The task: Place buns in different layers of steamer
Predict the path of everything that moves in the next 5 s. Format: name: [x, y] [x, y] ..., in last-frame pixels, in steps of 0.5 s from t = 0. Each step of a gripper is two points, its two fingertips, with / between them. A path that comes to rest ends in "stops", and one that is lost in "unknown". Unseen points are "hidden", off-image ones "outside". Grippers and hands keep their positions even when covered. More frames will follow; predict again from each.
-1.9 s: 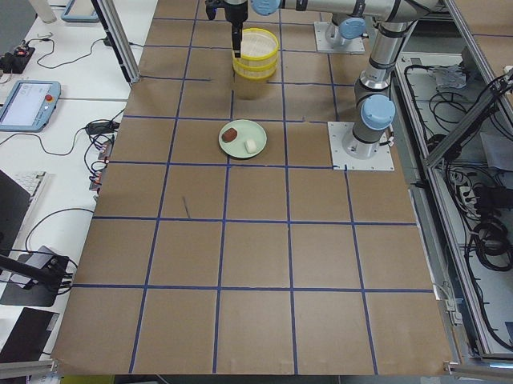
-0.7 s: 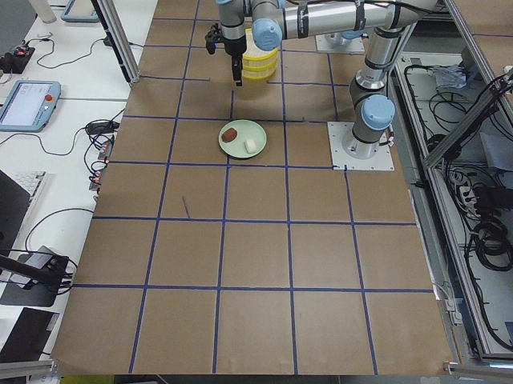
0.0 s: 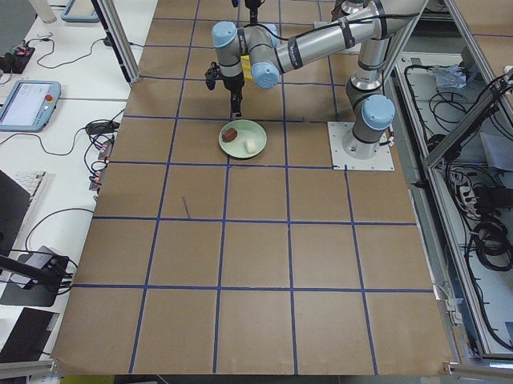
white bun: [251, 146] [251, 146] [251, 146] [251, 146] [251, 146] [250, 145] [250, 135] [249, 97] [249, 74] [249, 65] [249, 58]
yellow steamer layer: [256, 47] [255, 46] [254, 45] [251, 36] [247, 23] [247, 16] [247, 11] [249, 9] stops
robot's left gripper: [239, 116]/[240, 101] [239, 122]/[241, 106] [242, 131]/[244, 116] [244, 139]/[248, 124] [248, 147]/[254, 134] [249, 149]/[253, 139] [248, 138]/[248, 137] [245, 96]/[246, 95] [253, 59]/[253, 58] [252, 55]/[252, 52] [245, 63]/[243, 48]
robot's right gripper: [255, 35]/[256, 25] [255, 38]/[256, 32] [255, 34]/[255, 33] [252, 23]/[252, 22] [249, 9]/[249, 8] [248, 0]/outside outside outside outside outside outside

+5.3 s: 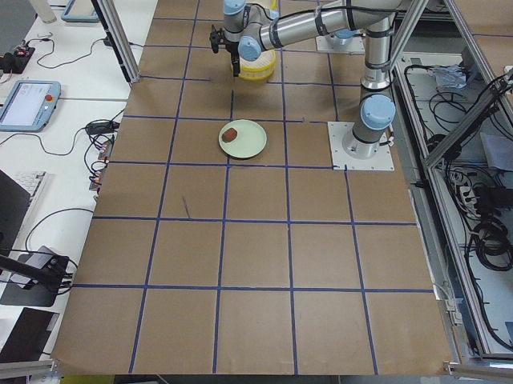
brown bun: [229, 135] [229, 135] [229, 135] [227, 133] [224, 132] [223, 130] [221, 128] [219, 126] [219, 126] [219, 126] [219, 117]
yellow steamer layer: [252, 10] [250, 22] [249, 32] [251, 35] [252, 38] [252, 41] [251, 44] [250, 46] stops
robot's left gripper: [236, 77]/[234, 62] [227, 111]/[224, 98] [234, 137]/[229, 124] [236, 141]/[233, 133] [230, 134]/[229, 133] [225, 129]/[225, 127] stops
robot's right gripper: outside [253, 12]/[253, 11] [254, 20]/[255, 19] [256, 22]/[256, 21] [257, 26]/[257, 25] [255, 31]/[255, 30] stops

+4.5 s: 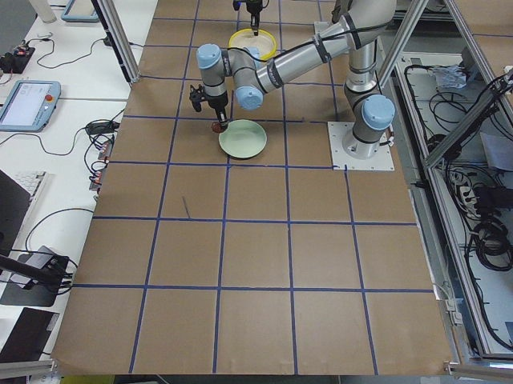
brown bun: [219, 126] [219, 118] [219, 109] [221, 101] [223, 94] [226, 86] [229, 76] [233, 66] [239, 52] [244, 39] [249, 40]
robot's left gripper: [224, 128]/[224, 127] [224, 128]/[224, 126] [224, 112]/[224, 110] [230, 93]/[230, 92] [231, 91]/[231, 89] [231, 91]/[231, 89] [231, 90]/[231, 89] [239, 69]/[239, 68] [254, 44]/[254, 43] [253, 43]/[252, 35] [248, 43]/[245, 28]
robot's right gripper: [257, 36]/[257, 35] [255, 34]/[255, 33] [257, 36]/[257, 35] [257, 36]/[257, 35] [257, 36]/[257, 35] [257, 34]/[257, 33] [256, 35]/[256, 33] [248, 22]/[248, 11] outside outside outside

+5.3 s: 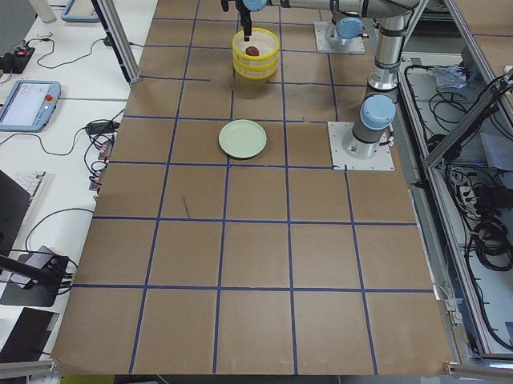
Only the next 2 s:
robot's left gripper: [247, 42]/[244, 28] [245, 53]/[245, 39] [241, 62]/[243, 47] stops

